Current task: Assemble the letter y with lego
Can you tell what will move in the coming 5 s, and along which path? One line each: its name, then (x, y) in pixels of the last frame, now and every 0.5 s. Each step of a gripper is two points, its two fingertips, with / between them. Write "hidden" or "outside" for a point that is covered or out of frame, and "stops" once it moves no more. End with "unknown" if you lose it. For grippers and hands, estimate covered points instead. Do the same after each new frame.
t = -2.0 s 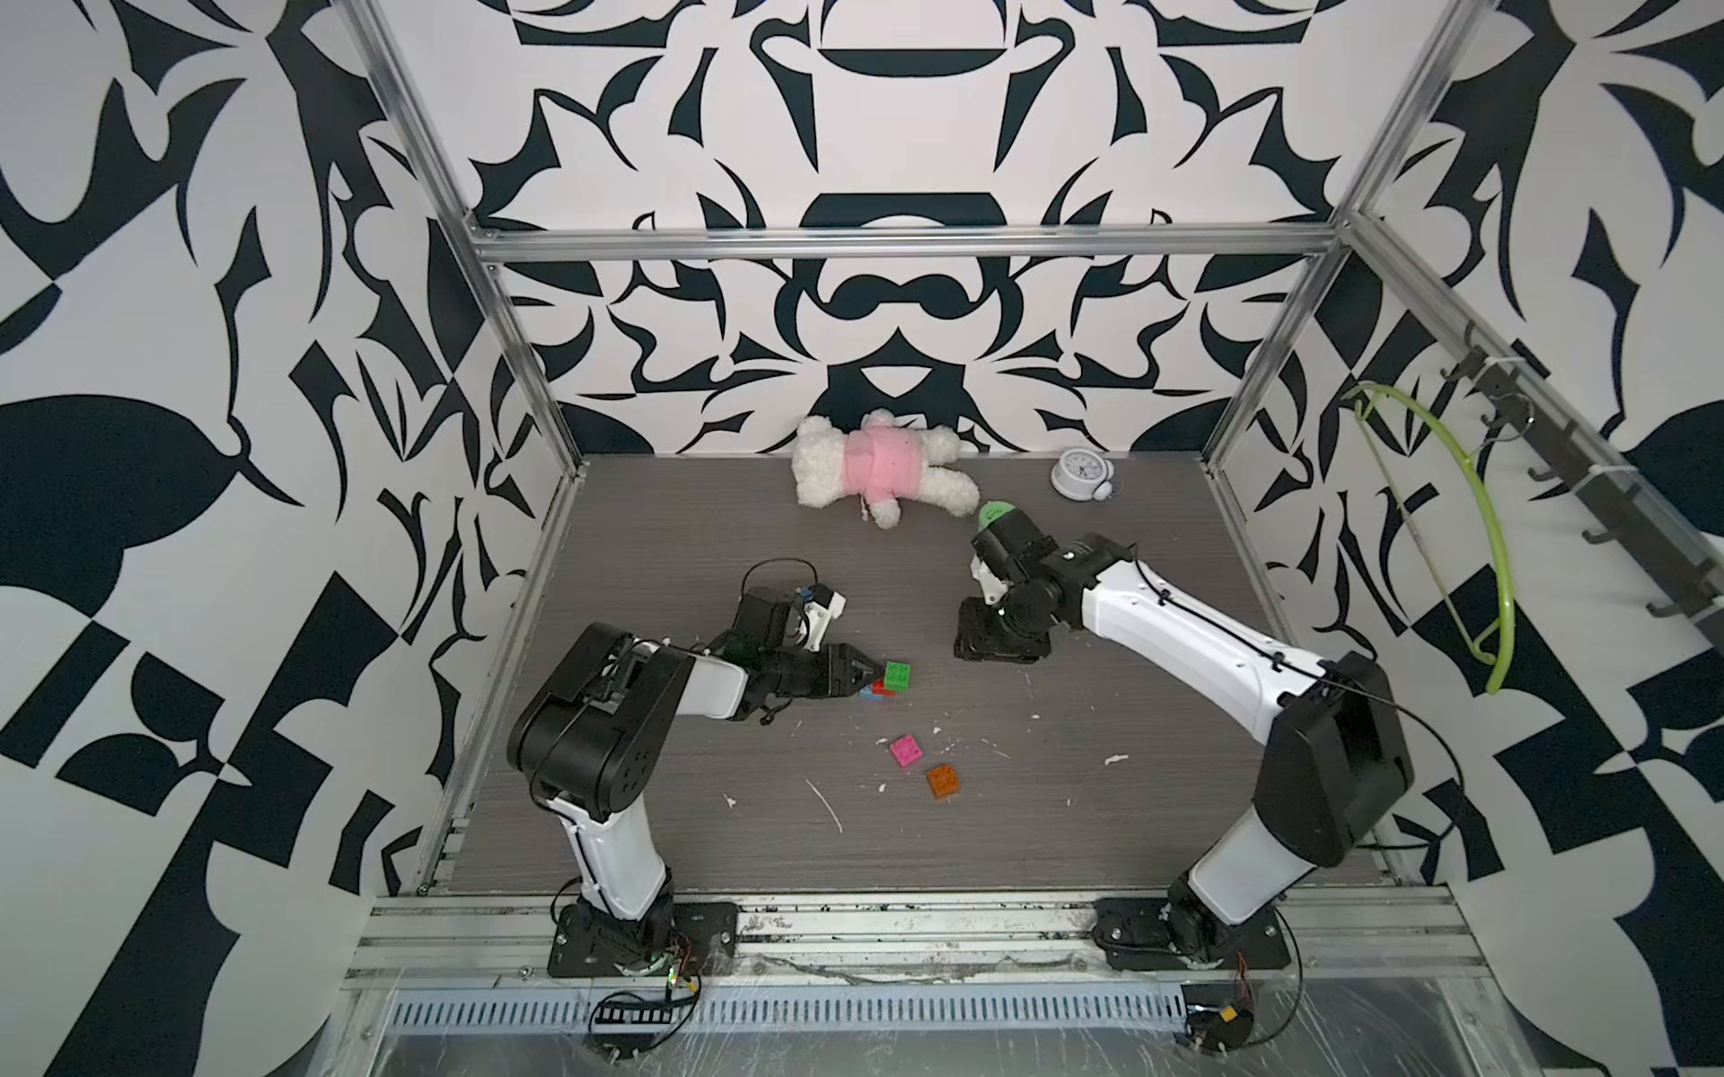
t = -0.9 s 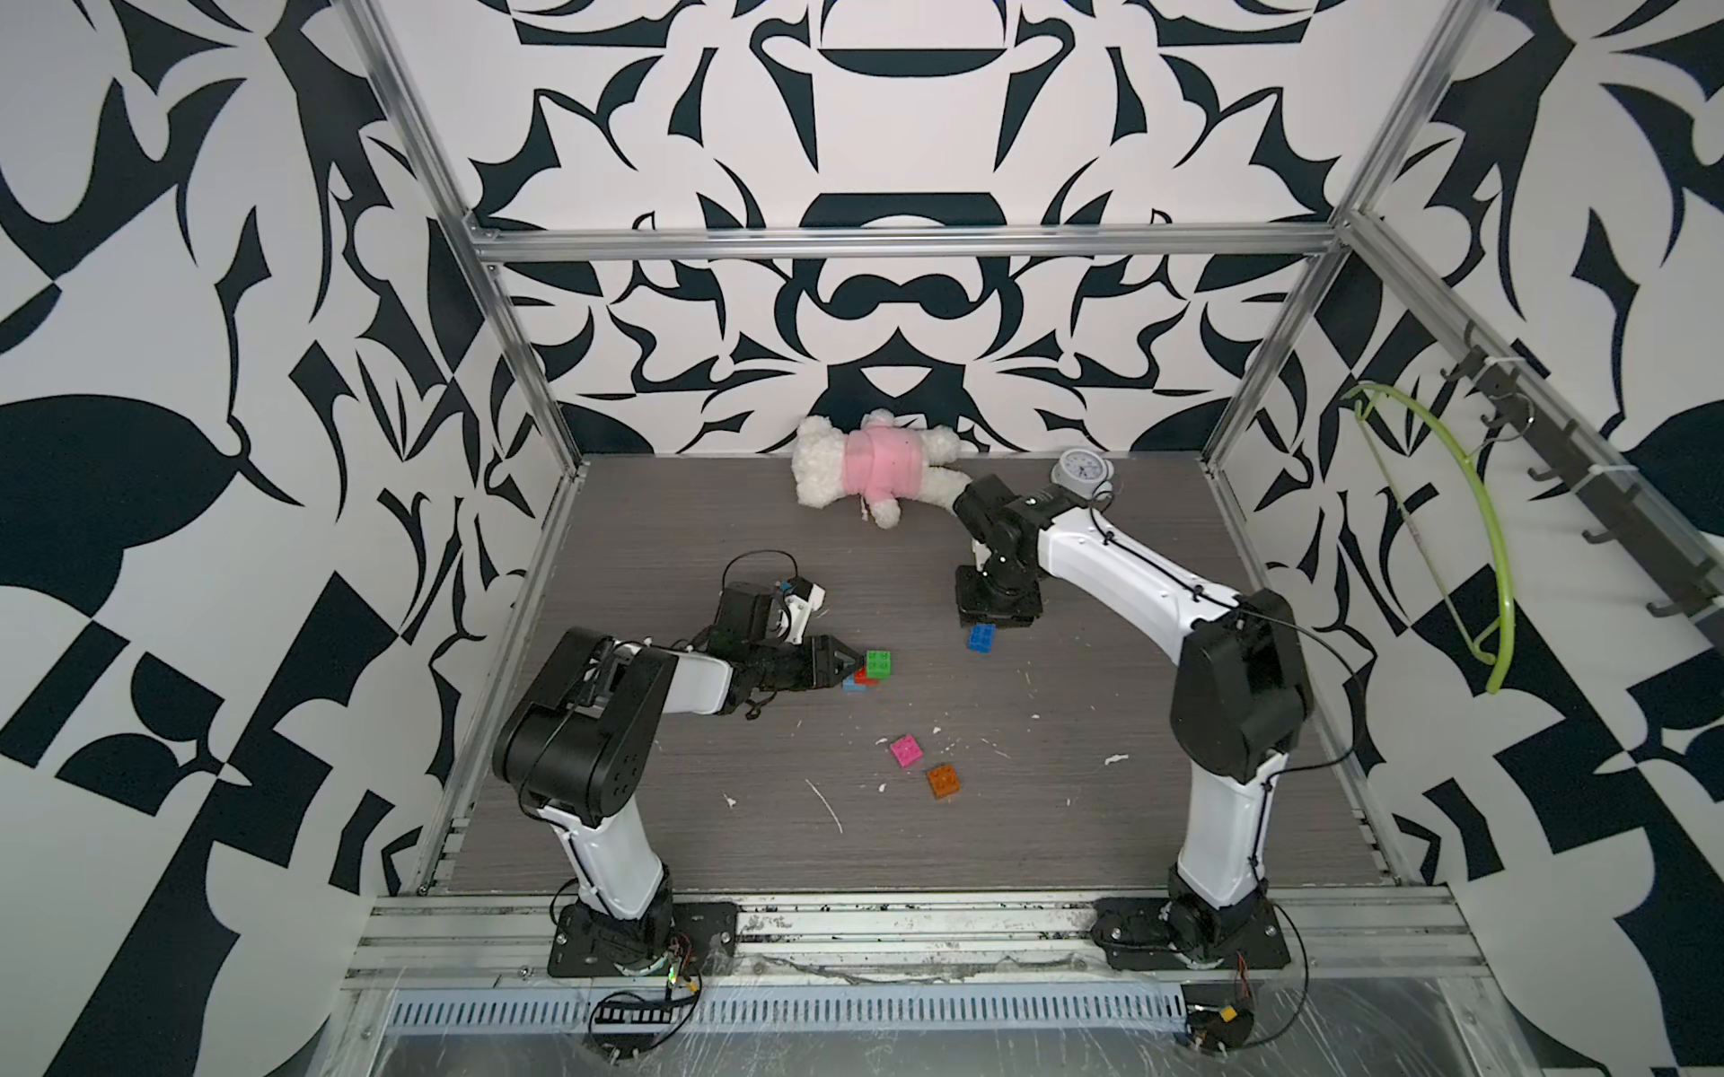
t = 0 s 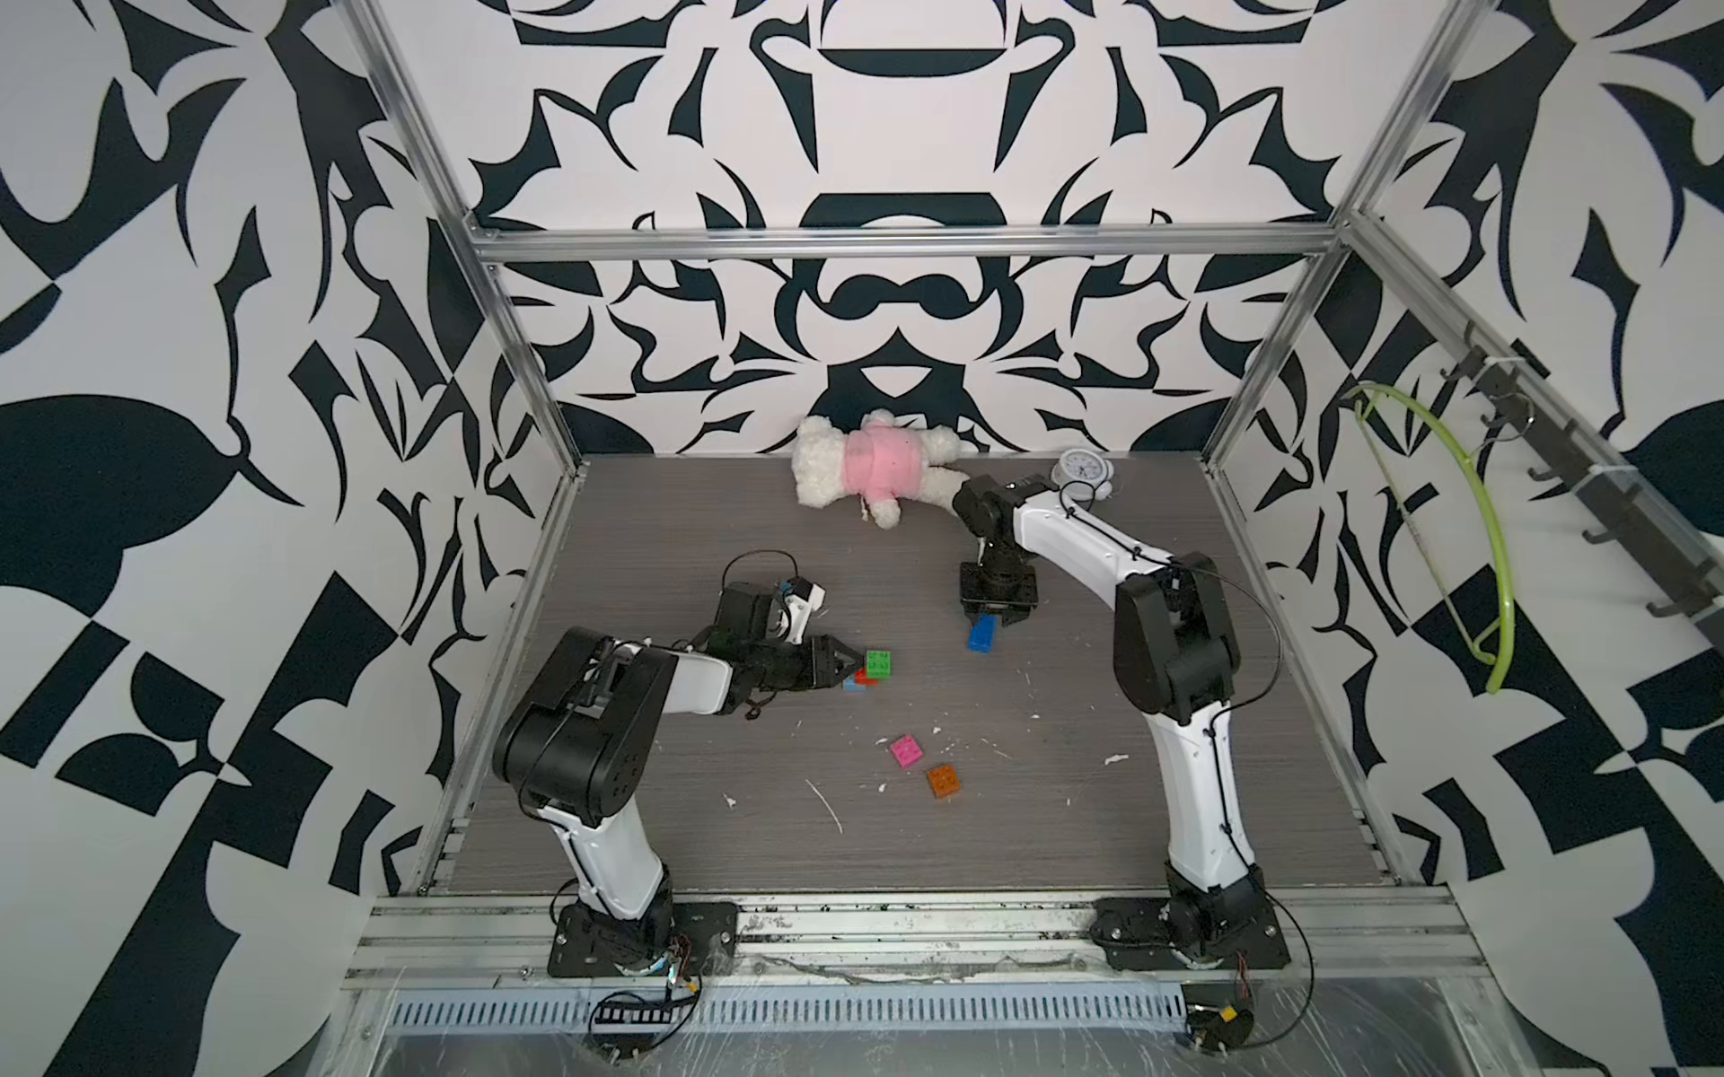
blue lego brick: (983, 630) (984, 631) (990, 626) (1000, 622) (1002, 656) (1004, 673) (1003, 680) hidden hidden (1002, 679) hidden
right gripper: (973, 617)/(1002, 622) (971, 618)/(1000, 620) (978, 617)/(1005, 612) (992, 622)/(1008, 605) (1000, 662)/(1003, 642) (1004, 679)/(1004, 658) (1000, 683)/(1003, 662) (967, 712)/(962, 685) (933, 749)/(919, 720) (921, 757)/(905, 732) (915, 759)/(900, 736)

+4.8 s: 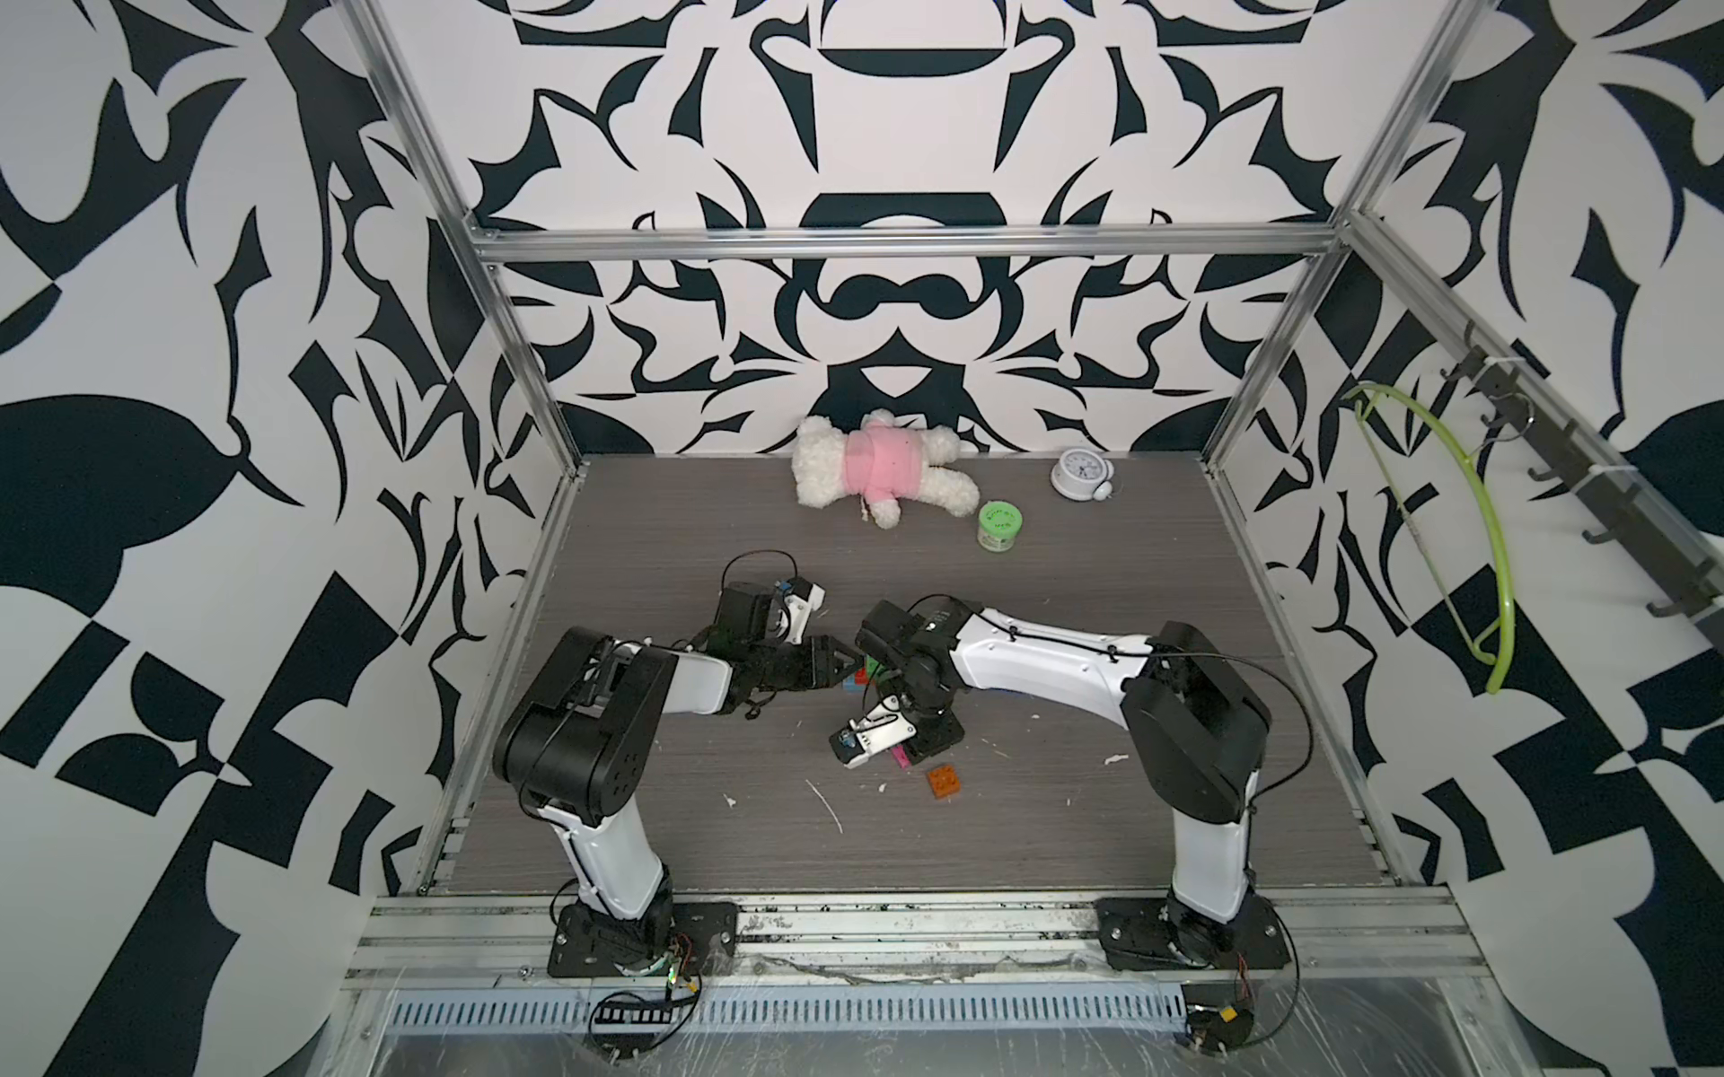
pink lego brick: (905, 751) (905, 751) (918, 721) (972, 659) (981, 665) stops
right gripper: (916, 759)/(900, 735) (914, 759)/(900, 739) (924, 731)/(916, 710) (974, 669)/(975, 648) (981, 673)/(984, 654) stops

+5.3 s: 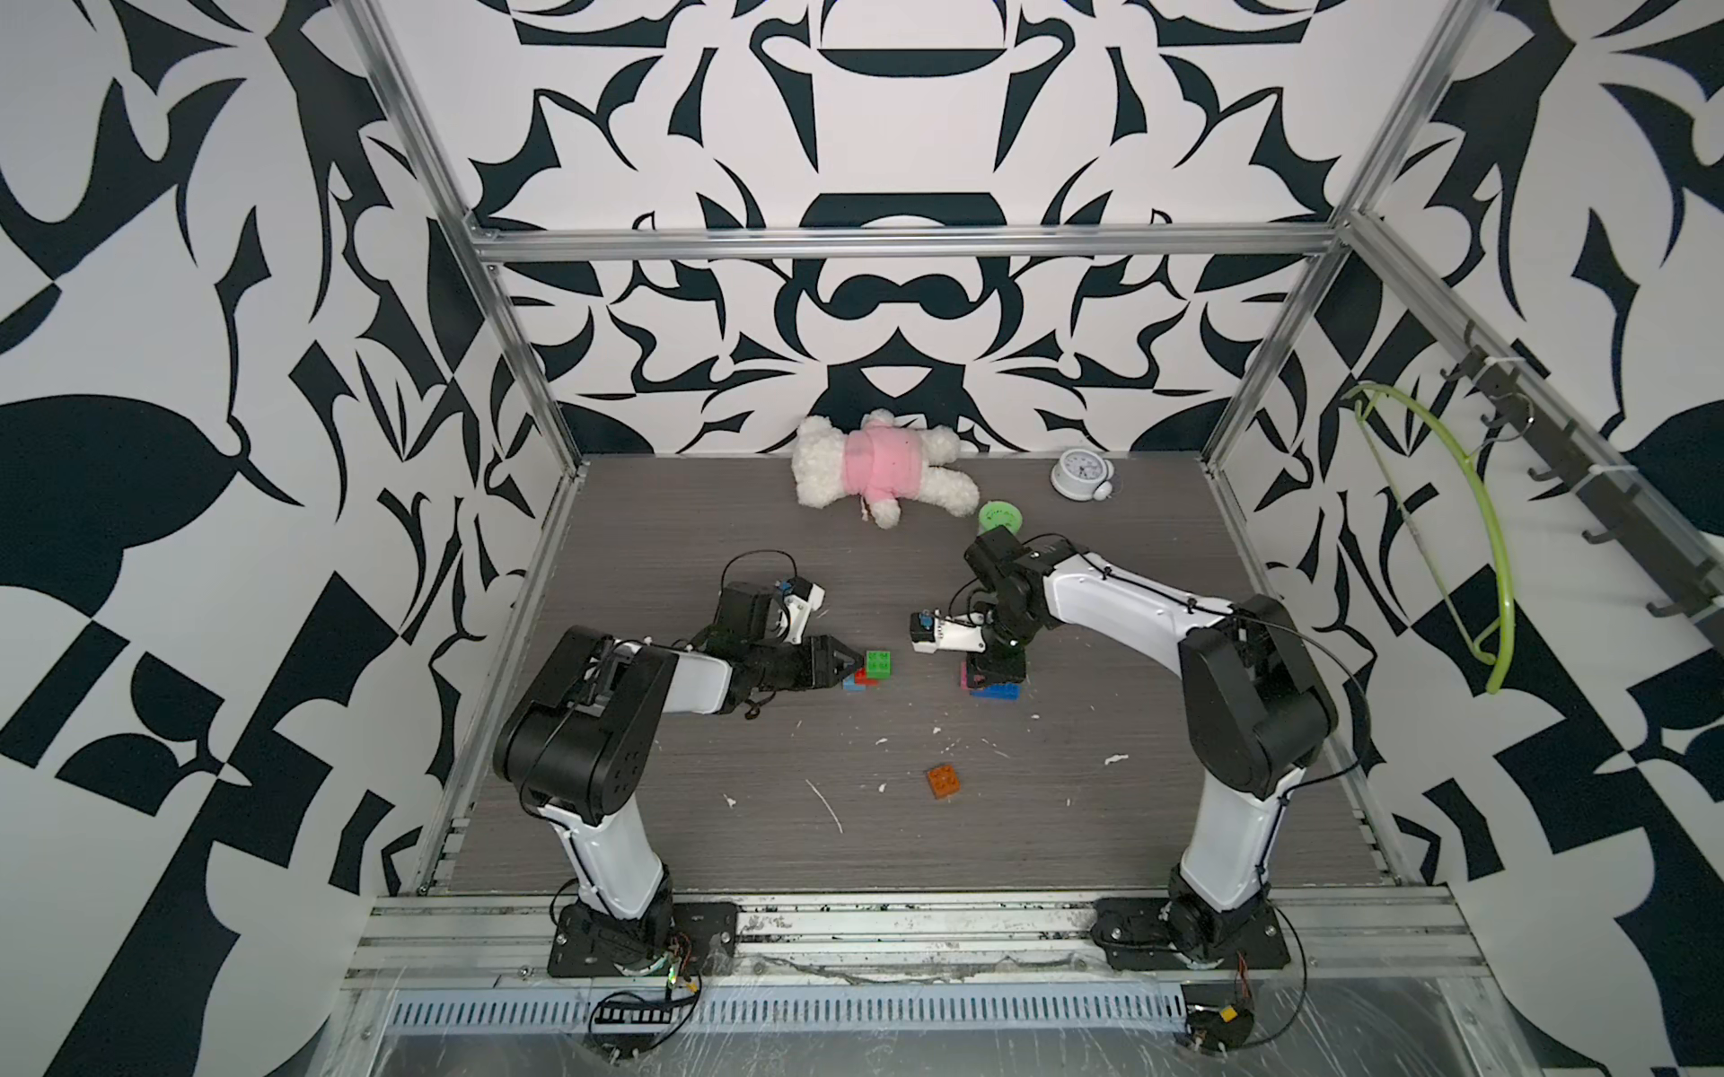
right gripper: (978, 684)/(980, 662) (978, 684)/(980, 662) (981, 682)/(983, 659) (989, 676)/(991, 649) (974, 744)/(967, 717) (961, 790)/(947, 763) stops

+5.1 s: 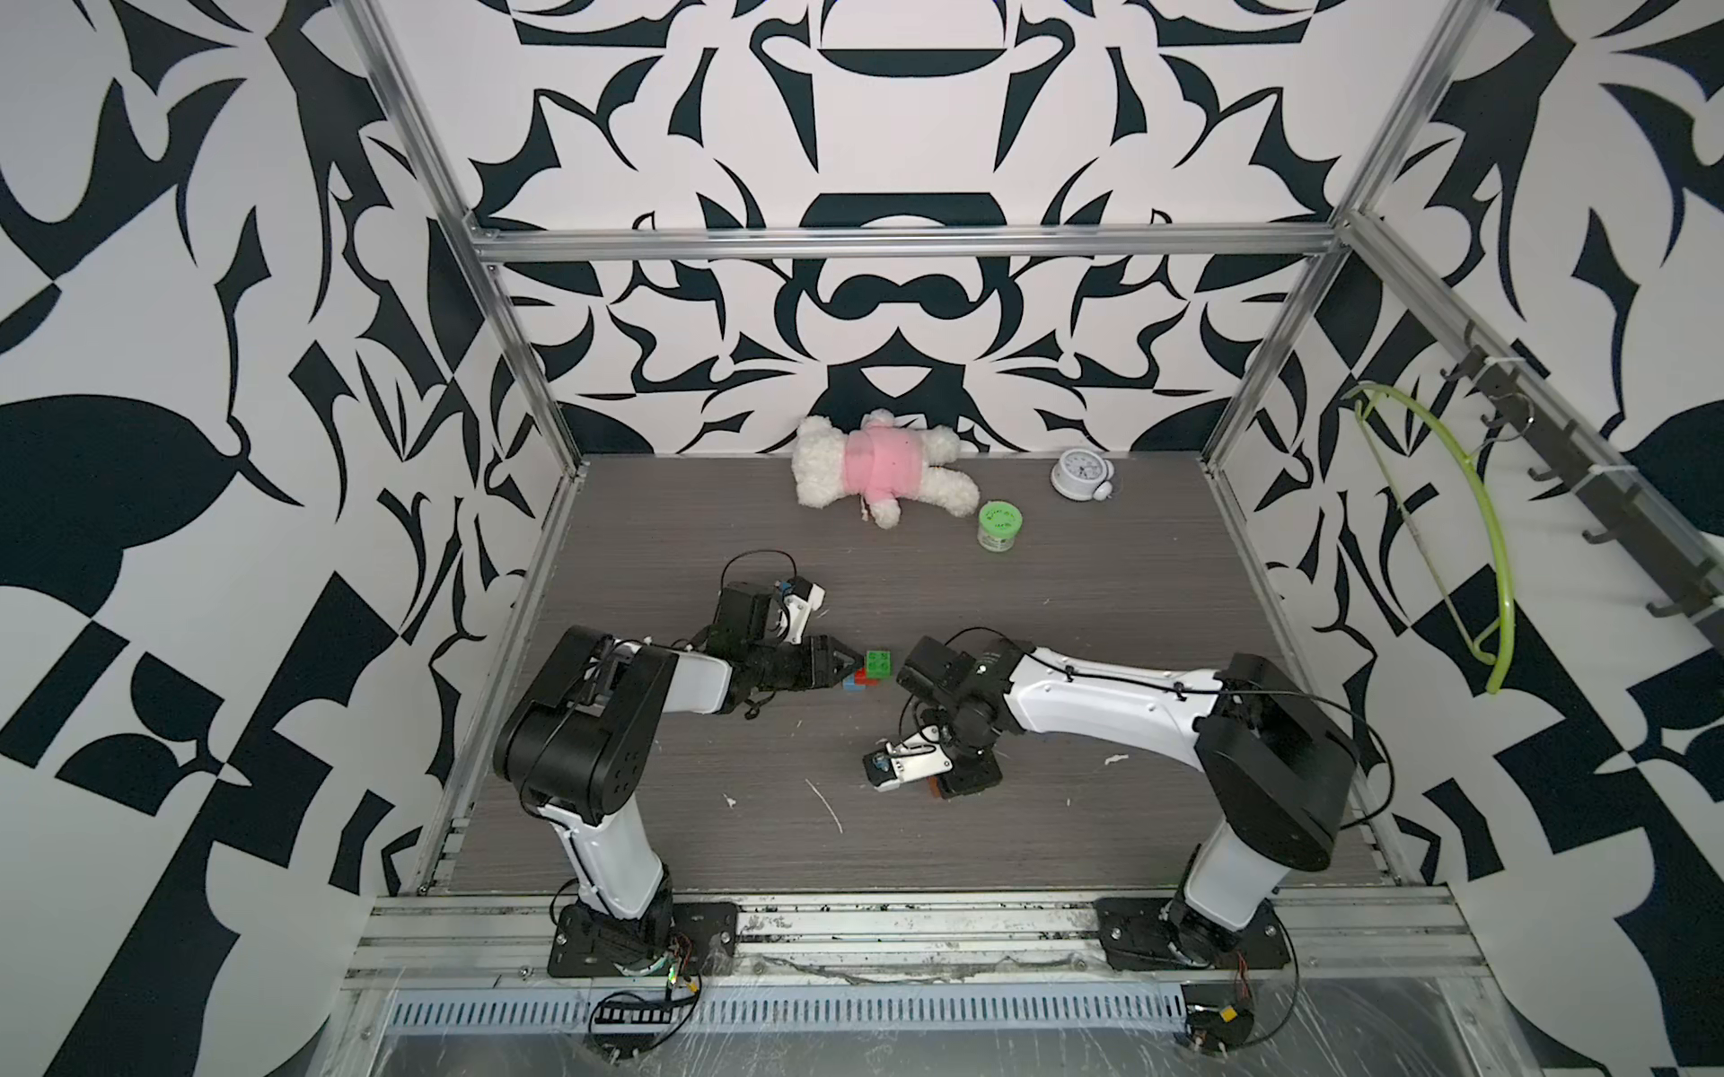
right gripper: (948, 794)/(937, 767) (946, 794)/(937, 767) (945, 794)/(937, 770) (951, 789)/(943, 767) (1026, 700)/(1026, 679) stops

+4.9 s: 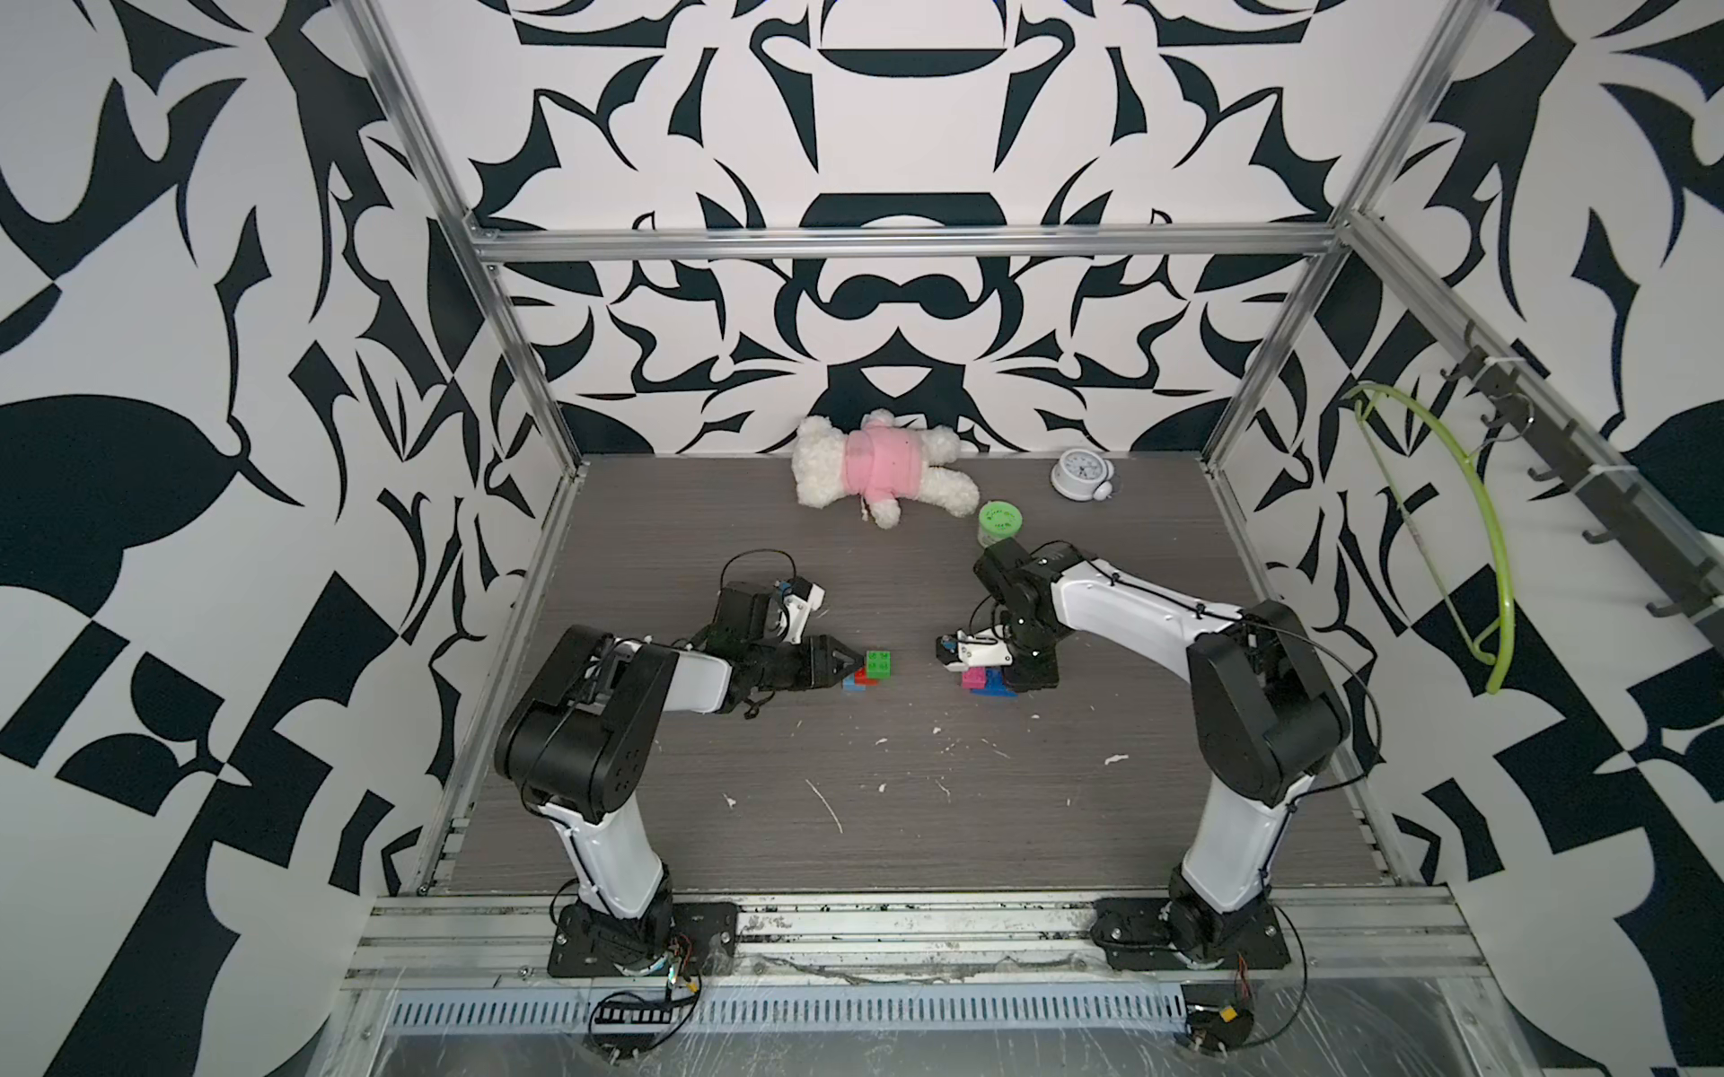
right gripper: (1021, 692)/(1018, 670) (1020, 693)/(1017, 671) (1019, 694)/(1016, 672) (1018, 696)/(1016, 674) (1027, 694)/(1028, 672) (1043, 688)/(1049, 667) stops

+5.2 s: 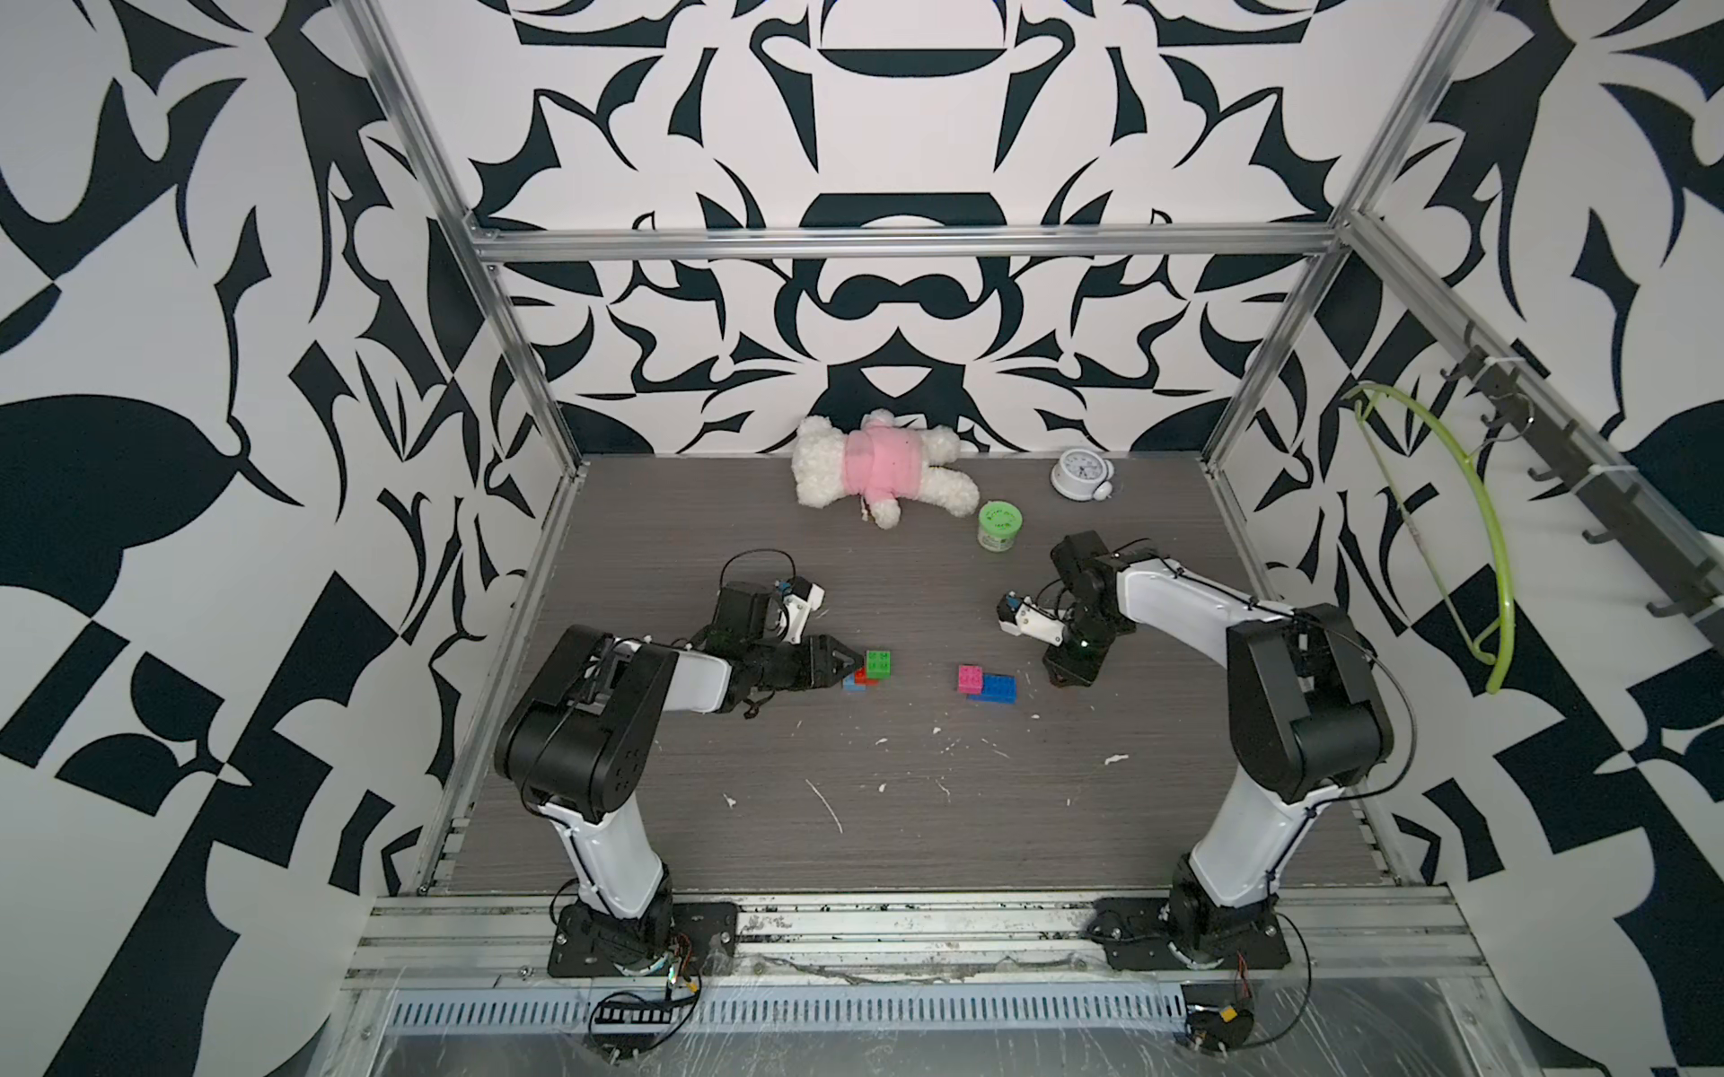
right gripper: (1053, 684)/(1061, 665) (1043, 673)/(1048, 654) (1024, 703)/(1026, 681) (1022, 701)/(1022, 679) (1019, 696)/(1019, 675) stops

